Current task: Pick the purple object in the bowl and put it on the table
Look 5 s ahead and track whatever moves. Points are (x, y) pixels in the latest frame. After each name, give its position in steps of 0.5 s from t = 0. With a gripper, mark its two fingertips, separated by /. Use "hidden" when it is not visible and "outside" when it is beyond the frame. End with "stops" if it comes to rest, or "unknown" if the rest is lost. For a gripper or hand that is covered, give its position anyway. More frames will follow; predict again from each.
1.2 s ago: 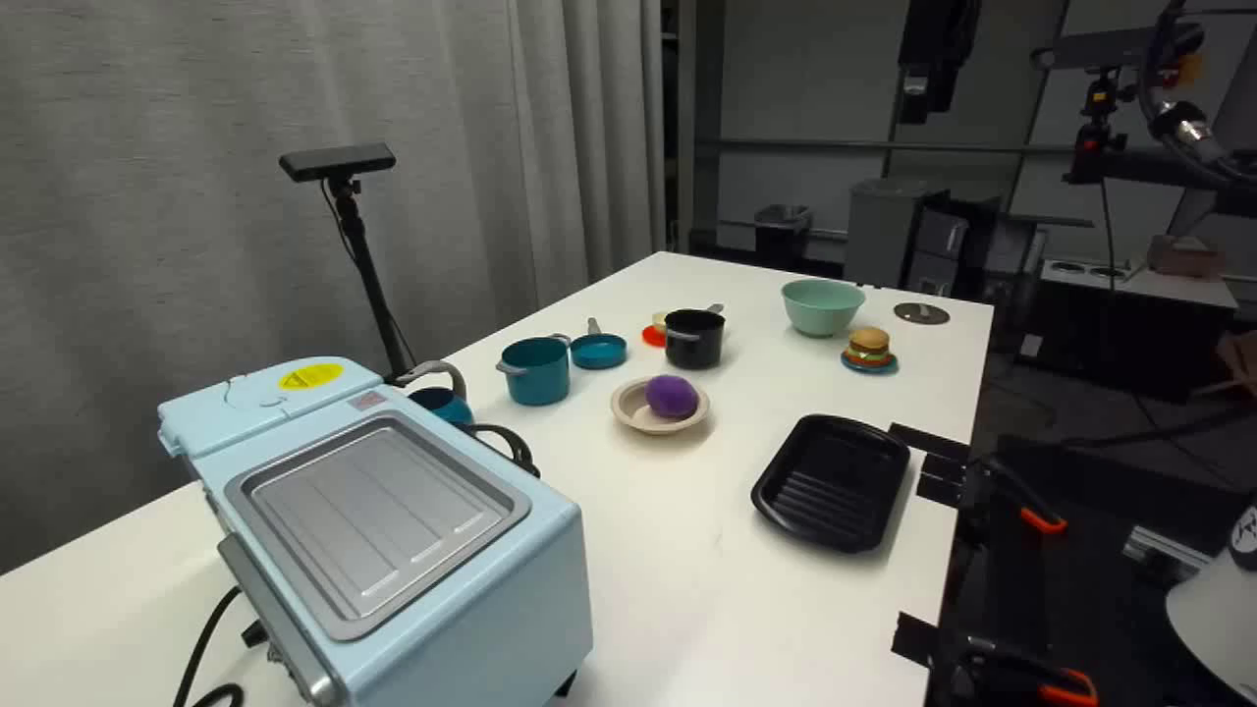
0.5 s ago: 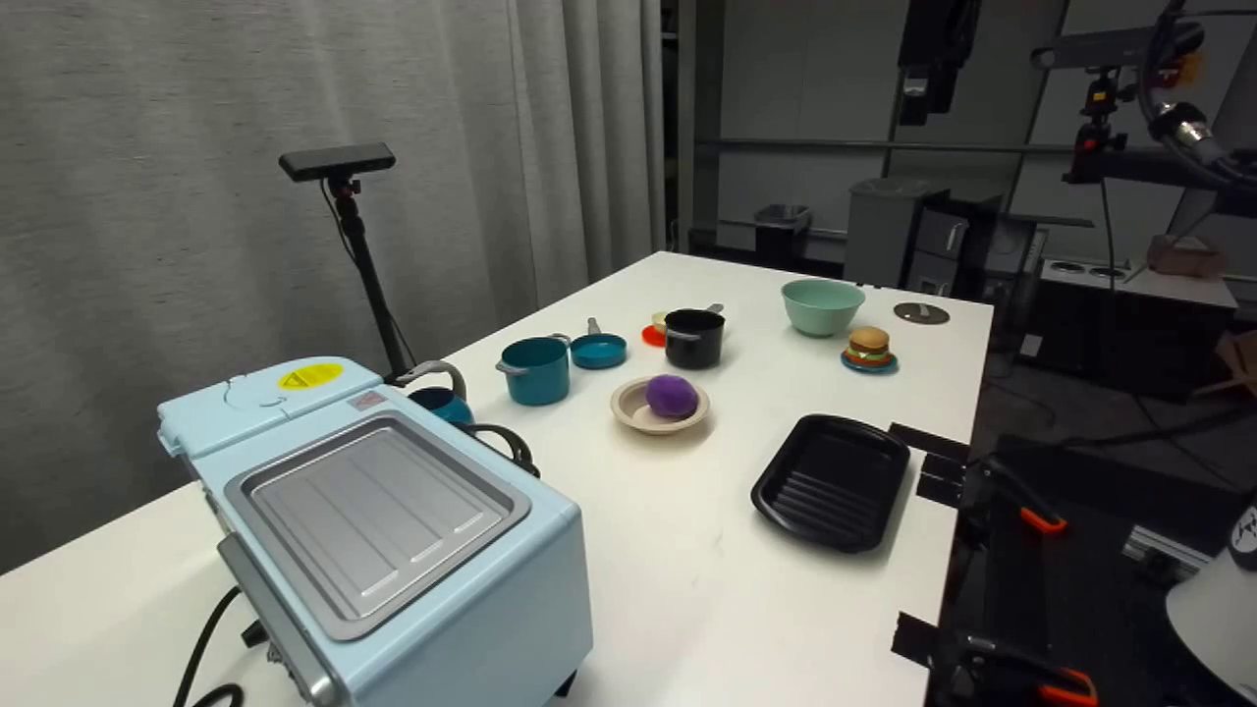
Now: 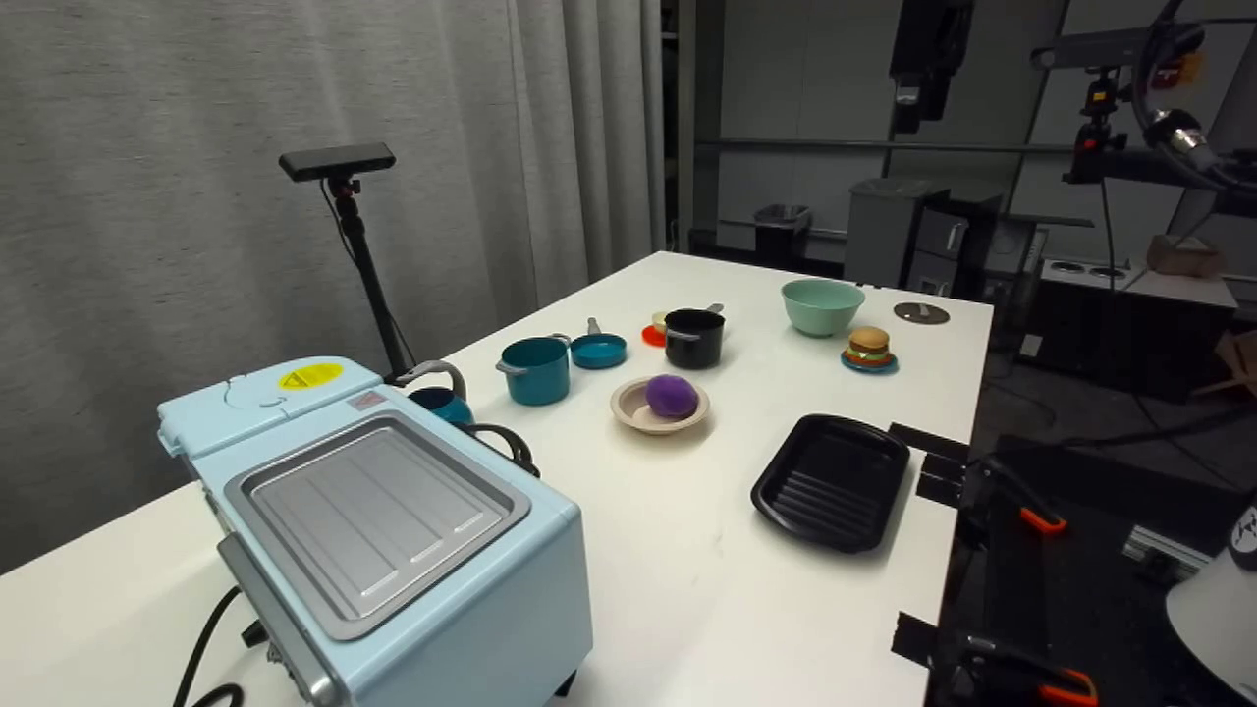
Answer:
purple plush toy: (672, 397) (672, 397) (672, 397) (672, 397) (672, 397) (672, 397) (672, 397) (672, 397) (675, 394) (658, 383) (626, 367)
gripper: (928, 118)/(904, 131) (848, 197)/(820, 216) (766, 276)/(734, 297) (739, 293)/(706, 316) (720, 325)/(685, 349) (700, 359)/(664, 383) (688, 366)/(652, 389) (675, 370)/(641, 392) (675, 380)/(657, 392) (657, 358)/(651, 362) (620, 357)/(614, 360)

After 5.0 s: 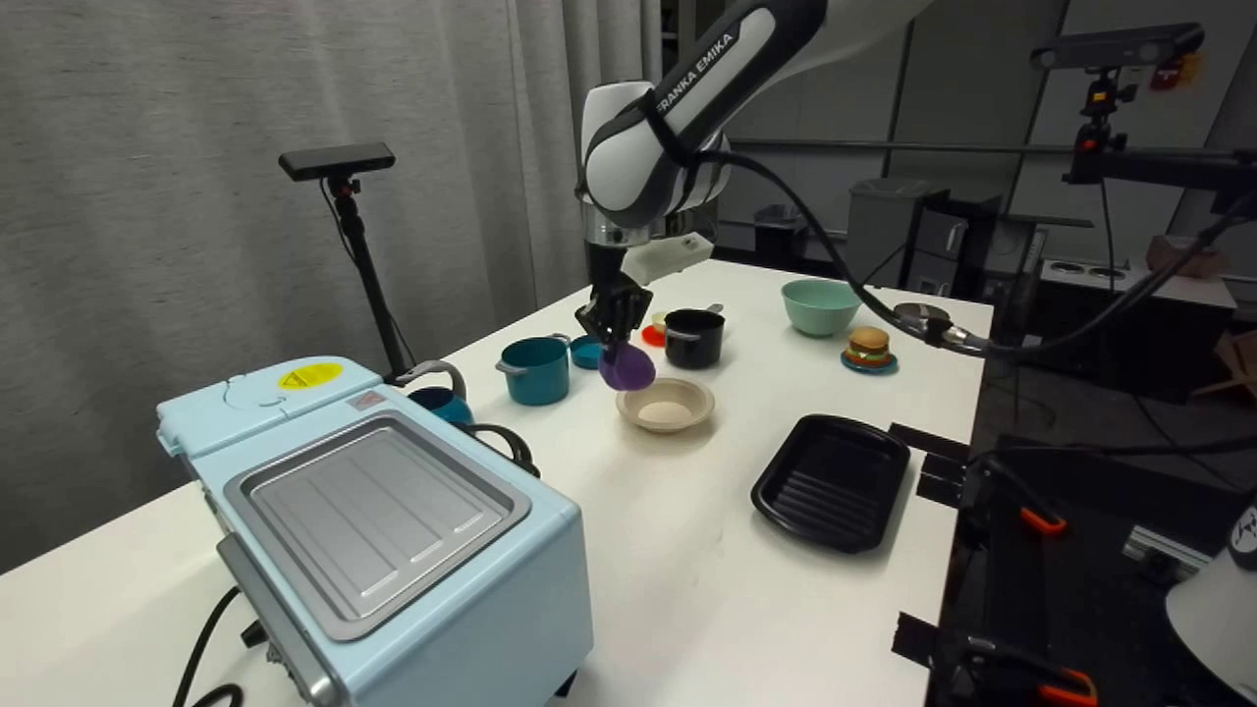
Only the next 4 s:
purple plush toy: (626, 367) (604, 432) (608, 467) (614, 467) (612, 459) stops
gripper: (620, 357)/(614, 360) (588, 424)/(582, 428) (599, 460)/(593, 465) (618, 443)/(596, 459) (639, 413)/(602, 437) (639, 390)/(600, 409) stops

